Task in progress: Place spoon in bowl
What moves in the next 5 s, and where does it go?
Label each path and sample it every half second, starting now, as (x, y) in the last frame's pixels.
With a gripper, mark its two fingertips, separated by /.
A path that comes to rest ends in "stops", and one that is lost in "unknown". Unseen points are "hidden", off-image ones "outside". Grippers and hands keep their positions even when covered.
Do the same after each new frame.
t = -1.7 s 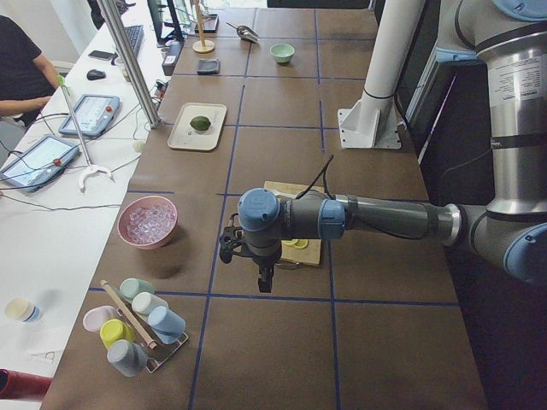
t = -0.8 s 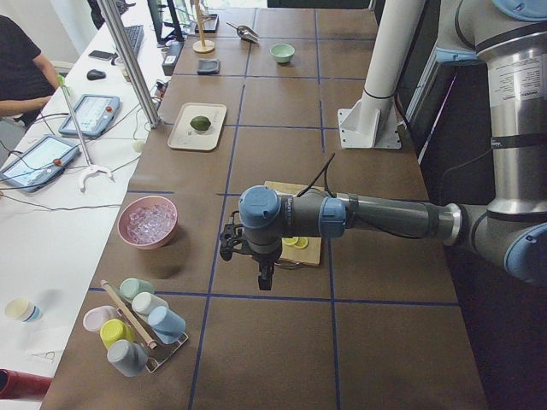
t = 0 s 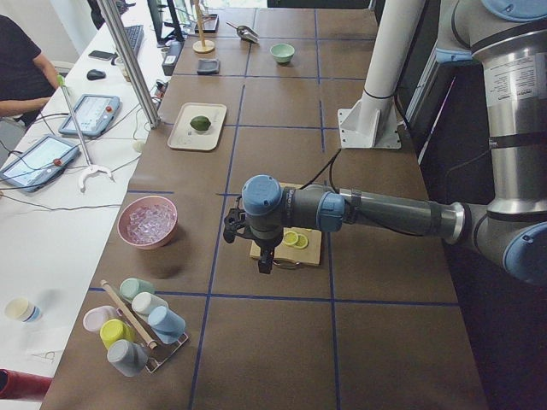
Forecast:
green bowl: (282, 53) (282, 53) (282, 53) (282, 53) (282, 53) (280, 62) (278, 73) (276, 84) (275, 103) (275, 117) (275, 119)
robot's left gripper: (269, 270)/(274, 241) (268, 264)/(274, 235) (267, 261)/(274, 234) (267, 261)/(274, 233) (266, 261)/(274, 233) (266, 257)/(274, 230) stops
robot's right gripper: (282, 10)/(282, 3) (280, 19)/(280, 14) (278, 39)/(278, 33) (282, 52)/(282, 45) (286, 55)/(286, 49) (288, 54)/(288, 53) (282, 60)/(282, 60) (280, 82)/(280, 82) (280, 106)/(280, 105) (281, 115)/(281, 115) (281, 116)/(282, 115)

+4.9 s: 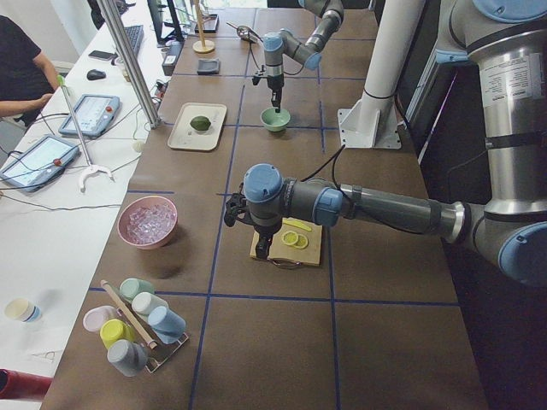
white spoon: hidden hidden hidden (289, 196) (289, 196) (289, 196) (289, 196) (289, 196) (288, 196) (288, 162) (288, 128)
robot's left gripper: (266, 254)/(274, 227) (265, 245)/(273, 219) (270, 221)/(278, 198) (274, 205)/(282, 185) (277, 197)/(284, 179) (279, 201)/(286, 185) (280, 204)/(286, 190) (283, 201)/(285, 195) (283, 197)/(284, 195) (283, 168)/(284, 165) (283, 129)/(284, 127)
robot's right gripper: (281, 116)/(281, 115) (280, 108)/(282, 103) (277, 69)/(281, 63) (279, 46)/(283, 41) (283, 39)/(285, 32) stops

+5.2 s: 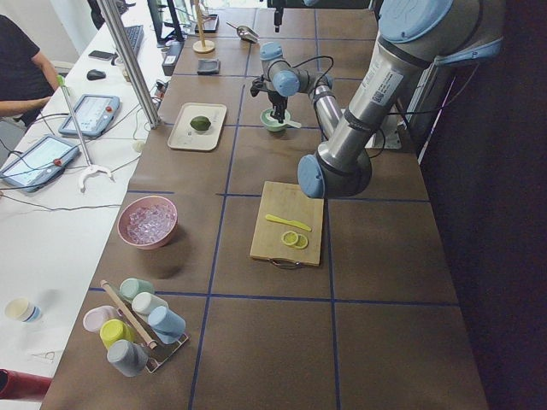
robot's left gripper: (281, 121)/(282, 119) (276, 117)/(277, 115) (274, 120)/(277, 115) (270, 120)/(276, 109) (257, 143)/(265, 130) (238, 207)/(250, 187) (248, 266)/(257, 238) (249, 279)/(255, 248) (250, 287)/(255, 256) stops
robot's right gripper: (280, 37)/(283, 30) (280, 37)/(282, 30) (280, 37)/(283, 30) (280, 37)/(282, 30) (279, 32)/(281, 25) (278, 26)/(278, 19) (279, 19)/(279, 13) stops

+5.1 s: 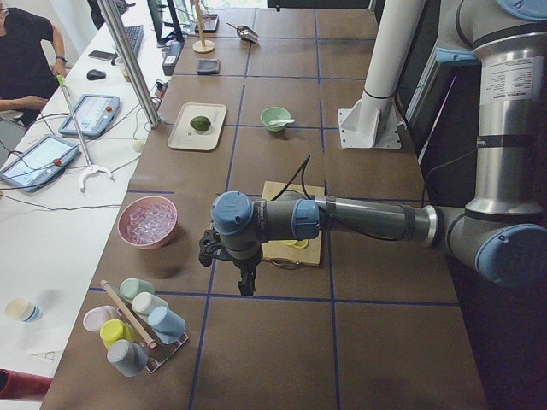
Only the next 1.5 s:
robot's left gripper: (251, 290)/(256, 259) (262, 293)/(264, 262) (269, 290)/(269, 259) (269, 290)/(269, 259)

